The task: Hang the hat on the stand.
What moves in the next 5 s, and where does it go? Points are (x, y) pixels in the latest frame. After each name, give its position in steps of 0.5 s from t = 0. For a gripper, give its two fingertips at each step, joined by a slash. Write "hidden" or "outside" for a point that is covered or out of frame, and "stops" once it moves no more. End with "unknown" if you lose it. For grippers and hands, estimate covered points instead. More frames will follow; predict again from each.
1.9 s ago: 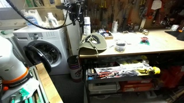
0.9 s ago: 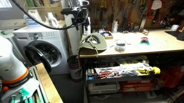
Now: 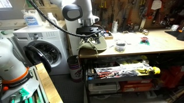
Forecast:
olive wide-brimmed hat: (93, 43) (93, 43) (93, 43) (93, 43) (93, 43) (93, 43) (93, 43) (92, 43) (89, 40) (86, 37) (83, 35)
gripper: (96, 42)/(86, 42) (95, 44)/(89, 44) (93, 43)/(93, 43) (92, 40)/(92, 40) (87, 32)/(87, 32) (84, 26)/(84, 26) (83, 24)/(83, 24) (77, 13)/(77, 13) outside outside outside

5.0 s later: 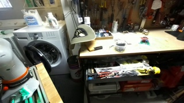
olive wide-brimmed hat: (83, 35) (79, 34) (76, 34) (76, 35) (77, 37) (75, 37) (73, 37) (73, 38) (73, 38) (74, 39) (75, 40)

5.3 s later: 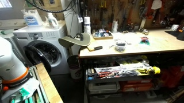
olive wide-brimmed hat: (75, 40) (73, 40) (73, 40) (75, 40) (74, 40) (72, 39) (72, 38) stops

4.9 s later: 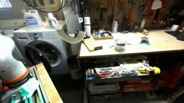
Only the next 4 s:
olive wide-brimmed hat: (72, 37) (71, 36) (71, 35) (71, 36) (72, 39) stops
gripper: outside outside outside outside outside outside outside outside (58, 6)/(55, 6)

